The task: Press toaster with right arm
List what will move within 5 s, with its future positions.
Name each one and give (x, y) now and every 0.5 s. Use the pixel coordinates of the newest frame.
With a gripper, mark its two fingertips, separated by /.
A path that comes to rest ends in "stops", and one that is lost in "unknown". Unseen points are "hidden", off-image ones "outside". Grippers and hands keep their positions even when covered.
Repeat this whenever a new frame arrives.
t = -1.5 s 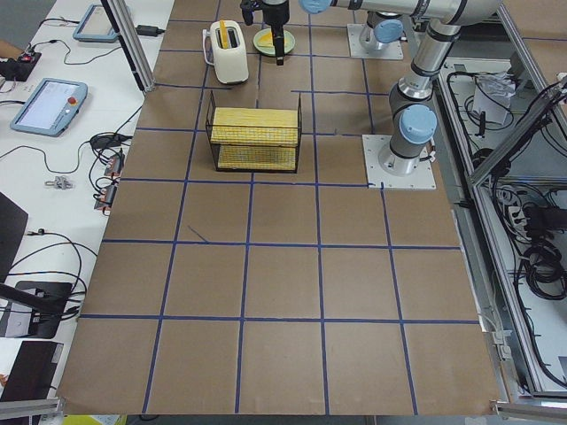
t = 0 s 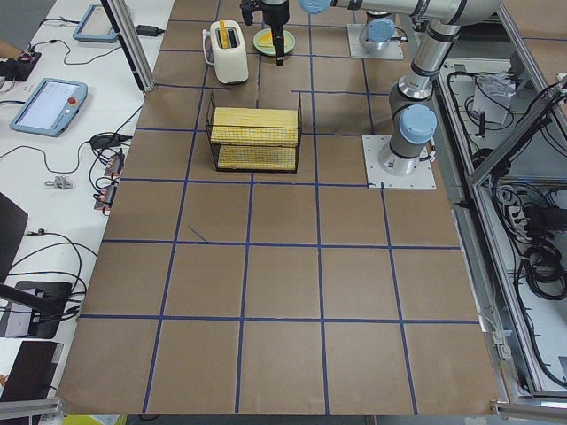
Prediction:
left gripper: outside outside outside (221, 14)/(221, 13) (222, 20)/(222, 18) (222, 22)/(222, 20) (222, 25)/(222, 23) (222, 28)/(222, 26) outside outside outside

